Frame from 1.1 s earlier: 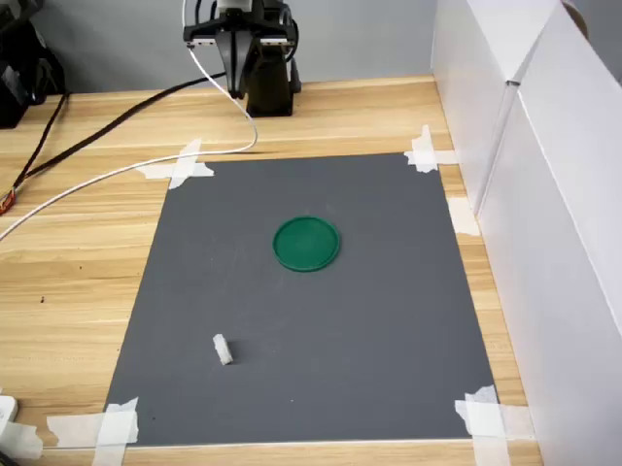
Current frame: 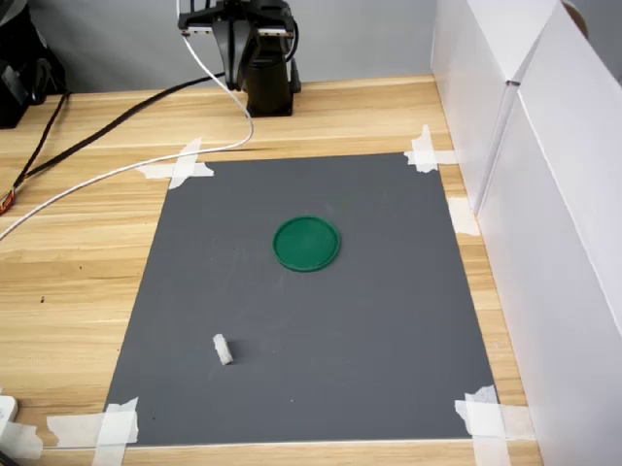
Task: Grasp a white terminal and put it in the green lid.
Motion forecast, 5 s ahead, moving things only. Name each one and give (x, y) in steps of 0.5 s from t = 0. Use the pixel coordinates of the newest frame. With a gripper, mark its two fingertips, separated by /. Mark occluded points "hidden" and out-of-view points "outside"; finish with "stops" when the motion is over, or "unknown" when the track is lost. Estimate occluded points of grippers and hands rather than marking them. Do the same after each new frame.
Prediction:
gripper: (236, 93)/(236, 93) (220, 89)/(220, 89) (209, 147)/(209, 147) (177, 194)/(177, 194) (193, 223)/(176, 227) (229, 244)/(152, 269) (239, 273)/(164, 308) (242, 298)/(174, 335) (249, 312)/(187, 349) (253, 325)/(194, 361) (249, 333)/(201, 363)

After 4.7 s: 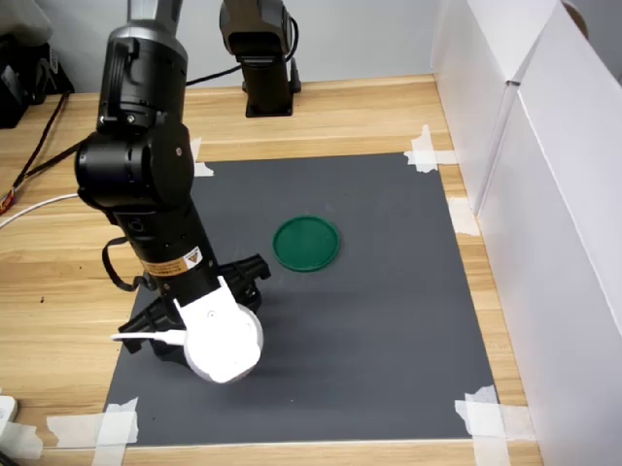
white terminal: hidden hidden hidden hidden (297, 209) (297, 223) (290, 232) stops
gripper: (252, 328)/(194, 364) (241, 339)/(210, 358) (231, 333)/(222, 338) (299, 232)/(291, 238) (297, 207)/(292, 212) (296, 222)/(291, 227) (306, 224)/(286, 247) (300, 188)/(275, 196) (256, 33)/(256, 33) (205, 16)/(205, 16) (225, 61)/(225, 61)

